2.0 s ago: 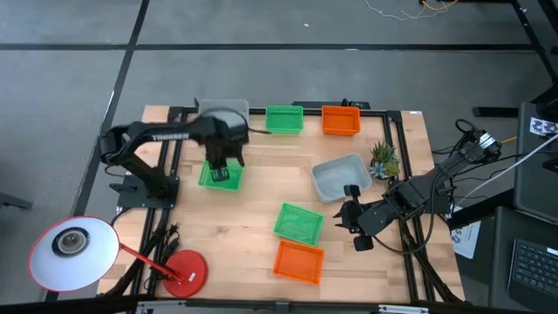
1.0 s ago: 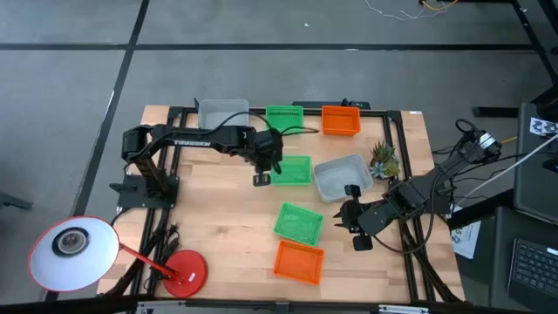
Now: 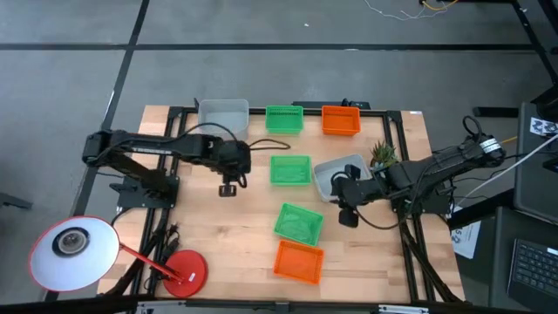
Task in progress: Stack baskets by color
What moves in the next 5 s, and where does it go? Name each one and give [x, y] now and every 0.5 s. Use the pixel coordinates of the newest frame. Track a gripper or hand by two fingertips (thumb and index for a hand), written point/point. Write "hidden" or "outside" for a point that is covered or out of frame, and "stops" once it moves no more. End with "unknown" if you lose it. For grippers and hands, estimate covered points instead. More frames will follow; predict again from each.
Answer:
green plastic basket: [290, 170] [290, 170] [290, 170] [290, 170] [290, 170] [290, 170] [290, 170] [291, 171] [290, 156] [282, 101] [286, 112]
robot's right gripper: [331, 203]/[332, 196] [321, 194]/[322, 188] [312, 171]/[314, 165] [309, 145]/[310, 140] [309, 147]/[310, 142] [298, 154]/[298, 148] [294, 157]/[294, 152] [293, 162]/[293, 157] [293, 149]/[293, 149] [288, 91]/[288, 91] [291, 101]/[291, 101]

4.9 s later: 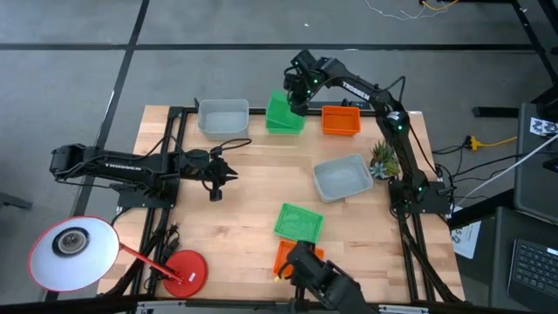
green plastic basket: [286, 111] [285, 115] [285, 118] [284, 117] [283, 115] [283, 117] [284, 121] stops
human hand: [312, 287]/[321, 271] [313, 289]/[322, 273] [314, 290]/[323, 274] [314, 288]/[322, 272] [313, 287]/[322, 271] [313, 287]/[322, 271] [312, 288]/[322, 271] [313, 287]/[321, 271] [314, 287]/[320, 271] [311, 297]/[318, 285] [307, 312]/[316, 310]
robot's right gripper: [290, 100]/[290, 100] [291, 105]/[292, 103] [290, 109]/[291, 103] [291, 106]/[291, 105] [288, 101]/[288, 101] [289, 106]/[289, 106] [290, 108]/[291, 106] [290, 113]/[291, 109] [289, 115]/[290, 112] [288, 119]/[289, 116] [282, 149]/[281, 146]

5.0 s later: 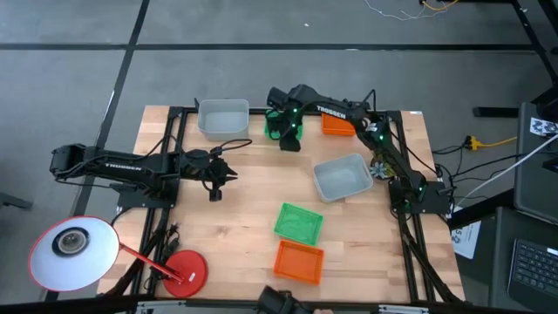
green plastic basket: [299, 224] [299, 224] [299, 224] [299, 224] [299, 224] [299, 224] [299, 224] [299, 224] [299, 224] [291, 205] [281, 150]
robot's right gripper: [282, 149]/[281, 146] [287, 143]/[287, 140] [280, 141]/[280, 138] [275, 137]/[276, 133] [286, 160]/[286, 158] [309, 196]/[308, 192] [298, 213]/[297, 208] [298, 209]/[298, 204] [300, 213]/[301, 208] [291, 208]/[291, 208] [271, 128]/[271, 128]

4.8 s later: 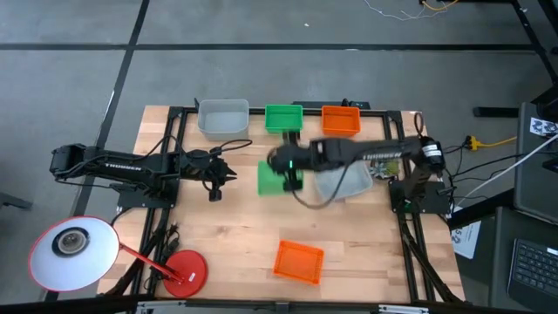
green plastic basket: [280, 178] [282, 109] [286, 110] [288, 112] [284, 117] stops
human hand: outside [314, 307]/[318, 292] [318, 300]/[326, 285] [321, 294]/[330, 278] [319, 292]/[325, 274] [312, 291]/[316, 270] [309, 290]/[310, 267] [310, 312]/[319, 311] [307, 312]/[312, 304] [304, 312]/[308, 304] outside
robot's right gripper: [278, 161]/[278, 161] [283, 98]/[283, 98] [287, 101]/[287, 101] [288, 100]/[288, 100] [287, 104]/[288, 100] [285, 93]/[287, 88] [284, 98]/[285, 93] [278, 135]/[278, 130] [286, 139]/[286, 134] [280, 134]/[281, 130] [283, 173]/[283, 170]

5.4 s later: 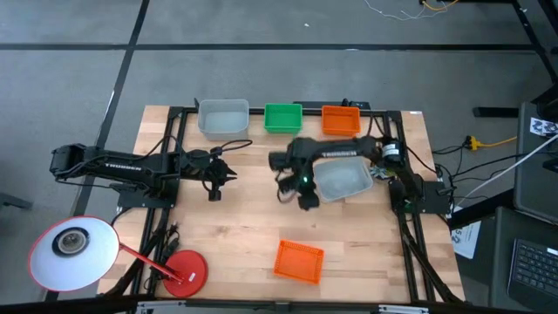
grey plastic basket: [343, 178] [343, 177] [317, 179] [271, 183] [263, 182] stops
orange plastic basket: [299, 262] [299, 262] [299, 262] [299, 262] [299, 262] [301, 256] [307, 242] [313, 228] [316, 212] [320, 196] [320, 196]
robot's right gripper: [306, 211]/[306, 207] [336, 207]/[335, 202] [318, 183]/[320, 179] [297, 177]/[299, 172] [298, 238]/[298, 232] [298, 259]/[299, 253] [303, 251]/[304, 245] [313, 222]/[315, 216] [320, 199]/[323, 194] [318, 190]/[320, 185] [315, 189]/[316, 183]

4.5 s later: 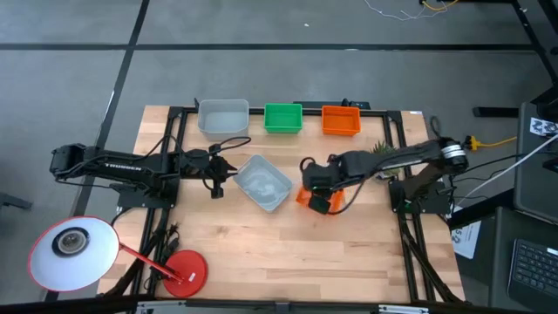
orange plastic basket: [320, 196] [320, 196] [320, 196] [320, 196] [320, 196] [320, 196] [320, 196] [325, 184] [350, 115] [343, 113] [341, 117]
human hand: outside outside outside outside outside outside outside outside [385, 312]/[394, 309] [380, 297]/[387, 280] [377, 289]/[385, 274]
robot's right gripper: [318, 190]/[320, 185] [315, 189]/[316, 183] [315, 195]/[316, 189] [323, 184]/[324, 179] [319, 186]/[321, 181] [320, 184]/[322, 179] [321, 186]/[323, 181] [325, 172]/[325, 171] [350, 102]/[350, 101] [341, 100]/[341, 100] [340, 104]/[340, 104]

